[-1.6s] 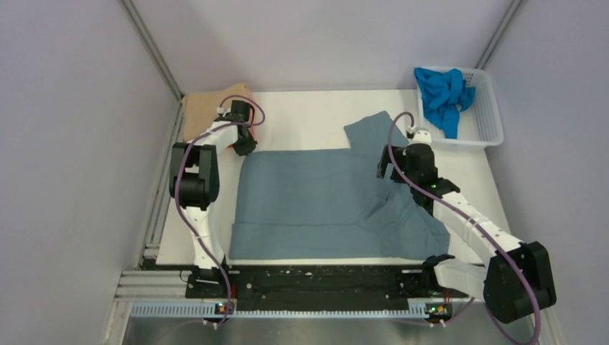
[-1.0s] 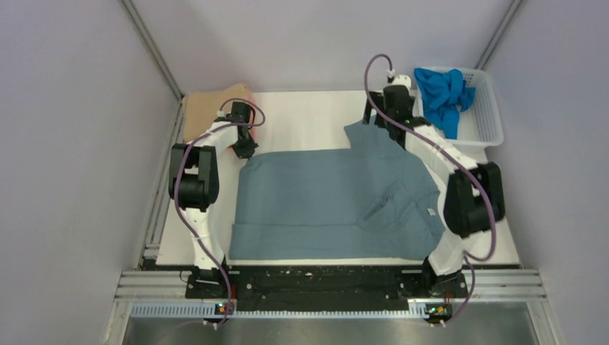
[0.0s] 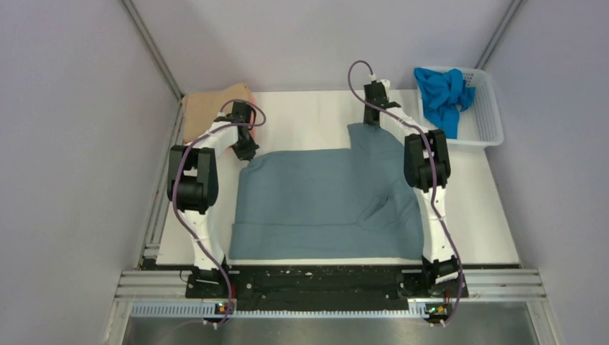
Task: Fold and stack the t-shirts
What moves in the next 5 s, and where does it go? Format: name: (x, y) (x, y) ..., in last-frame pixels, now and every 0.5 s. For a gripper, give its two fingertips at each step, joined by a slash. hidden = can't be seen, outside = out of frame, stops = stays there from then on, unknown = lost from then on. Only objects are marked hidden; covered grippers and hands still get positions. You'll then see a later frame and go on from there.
grey-blue t-shirt: (343, 199) (341, 203) (340, 207) (340, 219) stops
robot's left gripper: (251, 159)/(251, 159) (250, 159)/(250, 159) (248, 171)/(248, 171) (243, 194)/(243, 194) (241, 209)/(243, 207) (228, 209)/(251, 193) (255, 204)/(278, 193) (251, 209)/(274, 197) (251, 205)/(274, 194) stops
robot's right gripper: (371, 121)/(379, 122) (379, 129)/(380, 129) (388, 140)/(388, 140) (400, 178)/(401, 178) (392, 219)/(396, 221) (394, 218)/(413, 226) (366, 200)/(392, 205) (373, 236)/(399, 242) (373, 222)/(399, 225) (354, 229)/(377, 227) (359, 239)/(380, 235)

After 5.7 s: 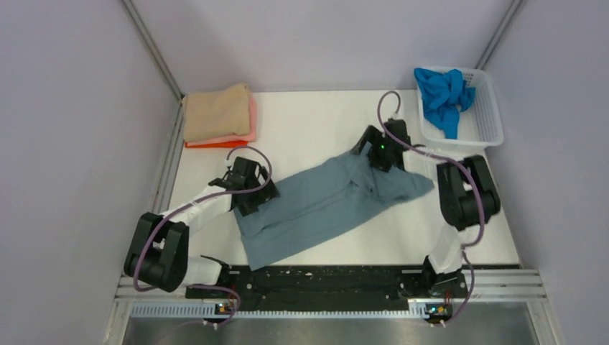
grey-blue t-shirt: (326, 204) (330, 193) (333, 182) (336, 174) stops
robot's left gripper: (258, 210)/(279, 196) (301, 220)/(324, 213) (322, 235)/(346, 236) (294, 225)/(320, 225) (270, 224)/(294, 217) (270, 227)/(294, 219) (272, 227)/(296, 219) (277, 230)/(300, 222) (287, 243)/(311, 240) (301, 254)/(316, 254) (307, 252)/(307, 252)
robot's right gripper: (352, 153)/(371, 165) (313, 106)/(328, 113) (294, 114)/(310, 115) (322, 103)/(344, 99) (336, 134)/(351, 131) (346, 132)/(347, 132) (360, 137)/(363, 138) (380, 128)/(393, 131) (373, 180)/(395, 182) (374, 235)/(393, 237) (375, 252)/(389, 254)

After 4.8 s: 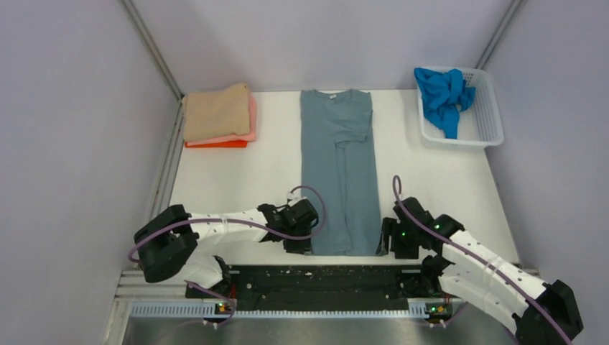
grey-blue t-shirt: (340, 173) (340, 174) (339, 170) (338, 154) (338, 146) (338, 144) (338, 144) (338, 144) (338, 144) (339, 156) (333, 163)
robot's left gripper: (304, 252)/(311, 252) (307, 254)/(307, 254) (312, 235)/(312, 235) (308, 189)/(308, 189) (306, 159)/(306, 159) (293, 151)/(314, 148) (285, 175)/(308, 169) (295, 199)/(309, 194) (306, 192)/(306, 191) (303, 206)/(303, 206) (295, 244)/(295, 244)
robot's right gripper: (378, 253)/(395, 256) (378, 254)/(378, 255) (375, 237)/(375, 237) (371, 184)/(372, 184) (370, 151)/(370, 151) (365, 137)/(377, 142) (372, 153)/(395, 160) (374, 183)/(392, 189) (374, 188)/(380, 190) (372, 207)/(373, 207) (374, 236)/(374, 236)

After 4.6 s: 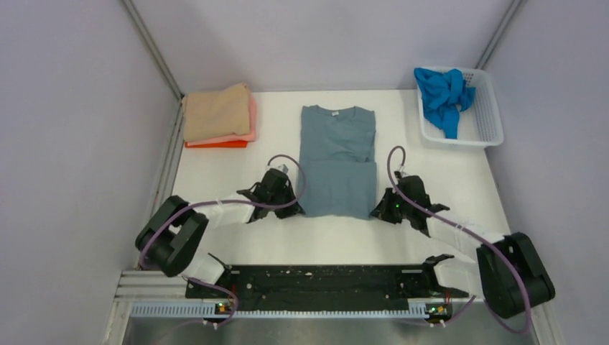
grey-blue t-shirt: (338, 162) (332, 164) (327, 164) (329, 158) (328, 154) (324, 150) (323, 149) (325, 149) (331, 149) (308, 142) (269, 123)
robot's left gripper: (303, 213)/(303, 213) (296, 243)/(296, 243) (292, 182)/(292, 182) (287, 142)/(287, 142) (288, 132)/(288, 132) (269, 137)/(289, 128) (273, 146)/(294, 136) (280, 151)/(297, 143) (303, 148)/(303, 148) (281, 138)/(281, 138) (234, 86)/(234, 86)
robot's right gripper: (371, 214)/(372, 214) (374, 234)/(375, 235) (375, 176)/(375, 176) (371, 133)/(372, 133) (365, 122)/(366, 122) (354, 113)/(367, 116) (356, 128)/(376, 133) (365, 148)/(386, 153) (373, 151)/(396, 155) (375, 151)/(399, 154) (377, 151)/(402, 154)

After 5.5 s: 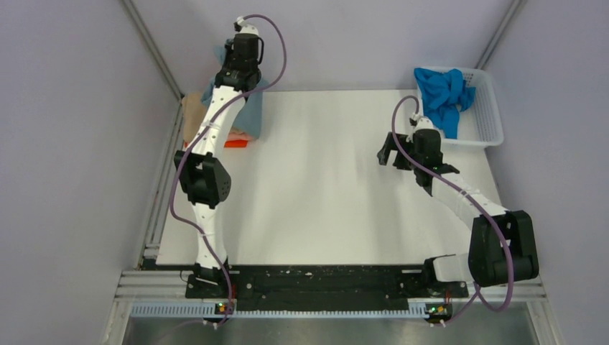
grey-blue t-shirt: (236, 99) (233, 94) (228, 98) (227, 109) (221, 108) (220, 108) (215, 109) stops
robot's left gripper: (224, 69)/(224, 69) (219, 62)/(219, 62) (209, 74)/(210, 74) (209, 96)/(209, 96) (193, 98)/(194, 98) (192, 97)/(193, 97) (174, 105)/(188, 98) (181, 114)/(202, 101) (196, 119)/(216, 102) (247, 120)/(273, 110) (238, 183)/(263, 175)
robot's right gripper: (379, 154)/(404, 157) (379, 155)/(404, 158) (379, 158)/(404, 161) (378, 161)/(403, 165) (378, 162)/(402, 166) (378, 161)/(403, 165) (379, 163)/(404, 167) (378, 163)/(403, 167) (376, 161)/(400, 166) (389, 161)/(415, 166) (397, 164)/(424, 170)

